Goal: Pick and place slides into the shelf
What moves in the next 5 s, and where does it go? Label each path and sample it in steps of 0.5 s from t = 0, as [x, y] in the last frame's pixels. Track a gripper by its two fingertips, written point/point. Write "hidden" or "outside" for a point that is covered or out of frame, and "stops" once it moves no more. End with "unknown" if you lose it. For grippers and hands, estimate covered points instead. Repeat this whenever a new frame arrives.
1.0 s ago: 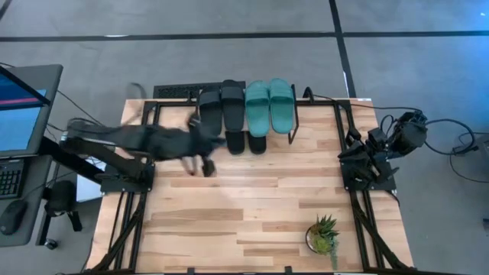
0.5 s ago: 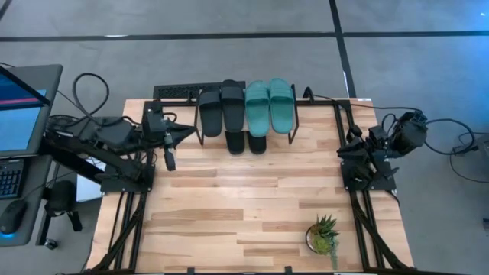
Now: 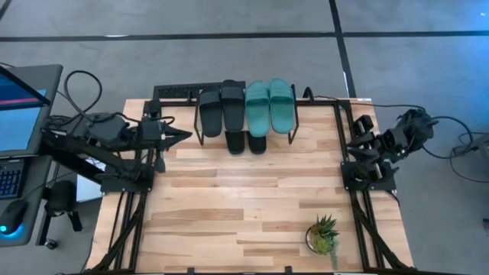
robot's left gripper: [194, 133]/[194, 133] [201, 147]/[201, 147] [210, 145]/[210, 145] [199, 138]/[199, 138] [192, 137]/[192, 137] [187, 145]/[187, 145] [182, 149]/[182, 149] [179, 151]/[179, 151] [178, 154]/[178, 154] stops
robot's right gripper: [349, 149]/[347, 145] [328, 152]/[327, 148] [313, 149]/[312, 144] [305, 135]/[304, 131] [295, 135]/[294, 131] [302, 140]/[300, 136] [301, 144]/[300, 141] [300, 148]/[298, 144] [304, 155]/[303, 152] [309, 156]/[308, 153] [314, 154]/[313, 151]

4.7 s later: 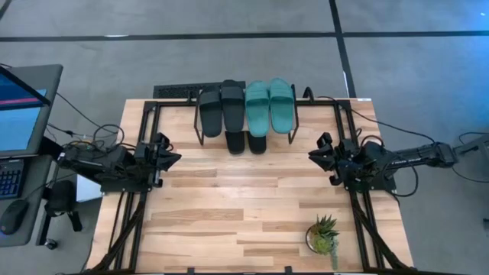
robot's left gripper: [181, 155]/[181, 155] [180, 156]/[180, 156] [177, 153]/[177, 153] [179, 147]/[179, 147] [189, 155]/[189, 155] [191, 162]/[191, 162] [191, 166]/[191, 166] stops
robot's right gripper: [309, 156]/[308, 153] [319, 152]/[318, 148] [317, 151]/[317, 148] [317, 150]/[316, 147] [308, 156]/[308, 153] [306, 164]/[305, 161] stops

